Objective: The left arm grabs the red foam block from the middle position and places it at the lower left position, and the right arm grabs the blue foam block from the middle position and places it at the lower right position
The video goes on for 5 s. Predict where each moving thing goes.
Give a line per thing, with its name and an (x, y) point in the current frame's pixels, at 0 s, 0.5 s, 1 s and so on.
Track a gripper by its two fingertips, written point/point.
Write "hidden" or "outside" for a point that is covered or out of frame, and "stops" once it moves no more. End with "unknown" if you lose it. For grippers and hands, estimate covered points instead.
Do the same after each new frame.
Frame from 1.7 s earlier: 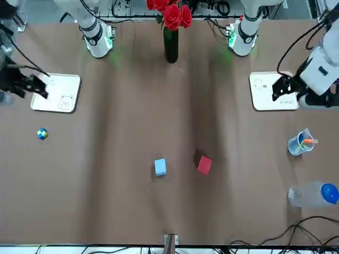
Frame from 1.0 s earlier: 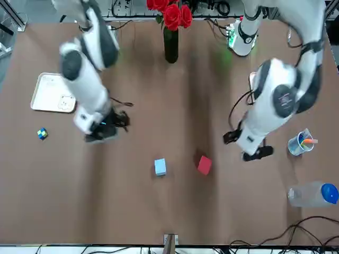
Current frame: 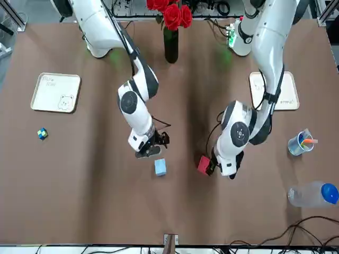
red foam block: (204, 165) (204, 165) (204, 165) (211, 160) (233, 143) (262, 119) (275, 99) (280, 93) (283, 92) stops
blue foam block: (160, 167) (160, 167) (160, 167) (160, 167) (160, 167) (160, 167) (160, 167) (156, 164) (127, 155) (83, 140) (45, 120)
left gripper: (167, 148)/(158, 147) (169, 158)/(158, 157) (167, 163)/(154, 163) (167, 164)/(154, 164) (168, 164)/(154, 165) (166, 166)/(154, 167) (165, 167)/(154, 167) (162, 162)/(150, 163) (133, 150)/(126, 159) (87, 133)/(85, 145) (48, 113)/(49, 122)
right gripper: (211, 163)/(208, 175) (208, 163)/(205, 180) (205, 161)/(202, 177) (211, 156)/(209, 172) (234, 139)/(230, 156) (263, 114)/(260, 130) (276, 96)/(273, 110) (283, 88)/(280, 102) (287, 86)/(283, 101) (291, 86)/(286, 102) (294, 91)/(291, 104)

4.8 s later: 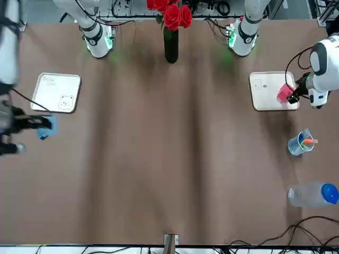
blue foam block: (47, 126) (42, 111) (37, 96) (37, 96) (41, 97) (46, 98) stops
left gripper: (50, 119)/(51, 128) (44, 105)/(46, 113) (39, 91)/(41, 98) (39, 90)/(41, 97) (44, 92)/(40, 100) (50, 94)/(39, 104) (46, 96)/(40, 107) (42, 101)/(42, 111) (37, 101)/(36, 109) (32, 101)/(30, 106) (30, 105)/(29, 110)
right gripper: (293, 86)/(289, 102) (294, 98)/(293, 108) (295, 110)/(297, 115) (282, 97)/(284, 102) (281, 94)/(283, 99) (279, 92)/(281, 97) (281, 90)/(283, 96) (282, 89)/(284, 94) stops

